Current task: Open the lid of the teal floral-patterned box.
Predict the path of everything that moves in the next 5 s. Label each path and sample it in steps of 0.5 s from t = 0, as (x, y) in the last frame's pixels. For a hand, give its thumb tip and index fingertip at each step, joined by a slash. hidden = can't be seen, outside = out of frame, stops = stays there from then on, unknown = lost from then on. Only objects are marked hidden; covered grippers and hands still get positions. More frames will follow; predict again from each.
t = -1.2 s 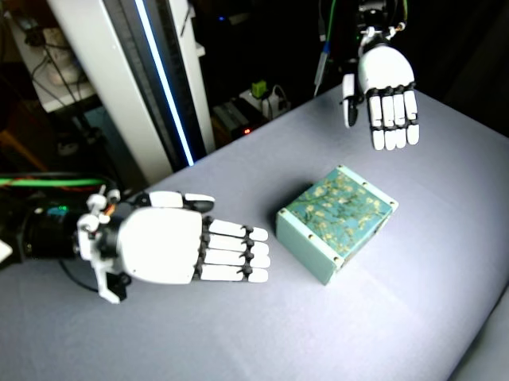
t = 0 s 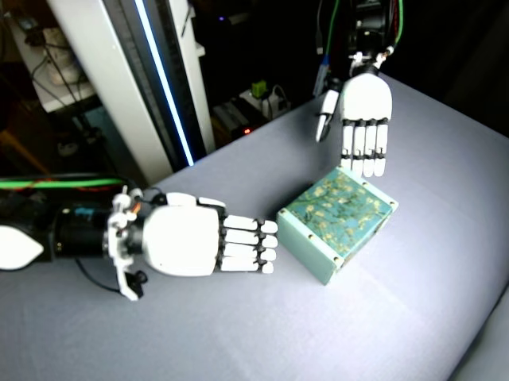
teal floral-patterned box: (335, 222) (336, 222) (339, 221) (339, 225) (340, 228) (340, 227) (340, 226) (340, 226) (340, 226) (347, 225) (354, 224)
left robot hand: (224, 207)/(277, 227) (234, 203)/(283, 224) (237, 199)/(286, 221) (236, 195)/(292, 219) (235, 191)/(297, 217) (236, 207)/(293, 235) (241, 214)/(293, 243) (241, 215)/(294, 243) (241, 215)/(294, 242) (248, 207)/(302, 239) (253, 192)/(306, 221)
right robot hand: (318, 141)/(346, 172) (321, 143)/(349, 173) (327, 144)/(353, 174) (329, 141)/(359, 171) (331, 137)/(365, 168) (333, 144)/(362, 175) (330, 151)/(357, 182) (329, 153)/(356, 183) (328, 154)/(356, 183) (329, 152)/(361, 176) (331, 150)/(364, 170)

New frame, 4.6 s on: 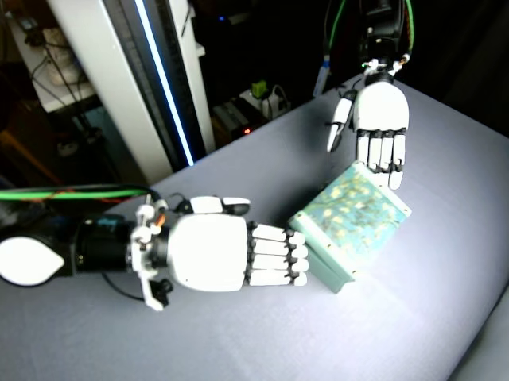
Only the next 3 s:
teal floral-patterned box: (348, 225) (355, 224) (363, 225) (369, 226) (372, 228) (377, 232) (381, 234)
left robot hand: (249, 206)/(304, 239) (254, 189)/(306, 216) (260, 188)/(316, 215) (266, 188)/(325, 216) (270, 191)/(329, 220) (273, 182)/(337, 214) (275, 177)/(341, 210)
right robot hand: (329, 152)/(362, 175) (331, 149)/(365, 169) (335, 146)/(375, 171) (341, 145)/(384, 174) (351, 150)/(390, 174) (353, 146)/(394, 166) (354, 144)/(397, 161)

